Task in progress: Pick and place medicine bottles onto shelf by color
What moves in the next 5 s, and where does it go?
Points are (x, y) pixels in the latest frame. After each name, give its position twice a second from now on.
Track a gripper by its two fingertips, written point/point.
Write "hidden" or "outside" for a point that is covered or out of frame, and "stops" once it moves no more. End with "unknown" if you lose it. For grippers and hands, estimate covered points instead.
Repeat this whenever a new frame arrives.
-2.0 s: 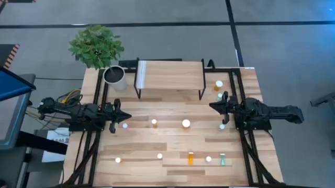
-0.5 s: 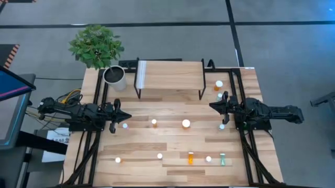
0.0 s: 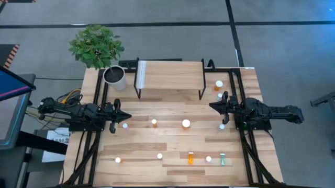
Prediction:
robot's left gripper: (131, 116)/(131, 116) (131, 116)/(131, 116) (131, 116)/(131, 116) (131, 116)/(131, 116) (131, 116)/(131, 116) (131, 116)/(131, 116) (131, 115)/(131, 115) (132, 114)/(132, 114) (131, 108)/(131, 108) (130, 103)/(130, 103) (127, 102)/(127, 102)

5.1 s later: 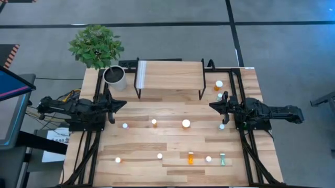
pink bottle with white cap: (126, 127) (126, 127) (126, 127) (126, 127) (126, 127) (126, 127) (126, 127) (127, 125) (129, 123) (132, 115) (141, 80)
robot's left gripper: (127, 103)/(127, 103) (131, 104)/(131, 104) (136, 109)/(136, 109) (129, 119)/(129, 119) (125, 118)/(126, 124) (125, 117)/(127, 124) (124, 122)/(125, 128) (124, 121)/(125, 127) (125, 123)/(125, 126) (131, 112)/(132, 115) (137, 77)/(139, 80)

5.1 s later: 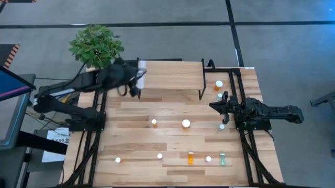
pink bottle with white cap: (143, 73) hidden hidden hidden hidden hidden (148, 65) stops
robot's left gripper: (139, 72)/(141, 75) (147, 62)/(149, 65) (147, 63)/(149, 65) (146, 62)/(148, 65) (145, 63)/(148, 66) (143, 59)/(147, 64) (146, 65)/(150, 70) (151, 72)/(154, 79) (143, 86)/(145, 93) (140, 105)/(140, 111) (140, 103)/(141, 110)

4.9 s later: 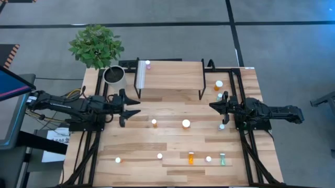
robot's right gripper: (209, 106)/(209, 104) (209, 106)/(209, 104) (209, 106)/(209, 104) (209, 106)/(209, 104) (209, 106)/(209, 104) (209, 104)/(209, 103) (209, 103)/(209, 102) (214, 97)/(214, 95) (211, 102)/(211, 100) (207, 110)/(206, 108) (202, 116)/(201, 115)

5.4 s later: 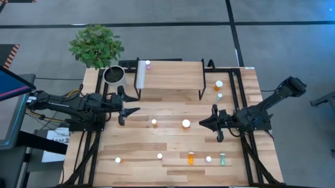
robot's left gripper: (140, 101)/(140, 108) (147, 108)/(147, 116) (154, 125)/(152, 134) (159, 141)/(156, 150) (165, 132)/(161, 141) (164, 126)/(160, 136) (158, 116)/(155, 125) (148, 106)/(146, 116) (141, 102)/(140, 113) stops
robot's right gripper: (199, 124)/(199, 122) (194, 132)/(194, 129) (191, 140)/(191, 132) (191, 138)/(191, 131) (196, 138)/(197, 132) (202, 129)/(204, 124) (207, 110)/(211, 107) (216, 92)/(221, 90) (217, 84)/(222, 83) (216, 84)/(223, 82) (214, 85)/(221, 83)

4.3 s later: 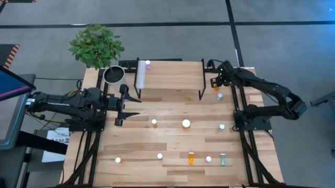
large orange bottle with white cap: (218, 86) (218, 85) (219, 85) (219, 84) (221, 82) (222, 82) (222, 82) (223, 83) (225, 82) (217, 72) (200, 59)
robot's right gripper: (216, 81)/(223, 80) (214, 85)/(221, 83) (212, 83)/(219, 79) (212, 83)/(218, 77) (213, 85)/(217, 80) (215, 82)/(220, 76) (218, 86)/(221, 79) (220, 88)/(223, 82) (221, 85)/(224, 81) (216, 76)/(220, 72) (196, 61)/(199, 57)

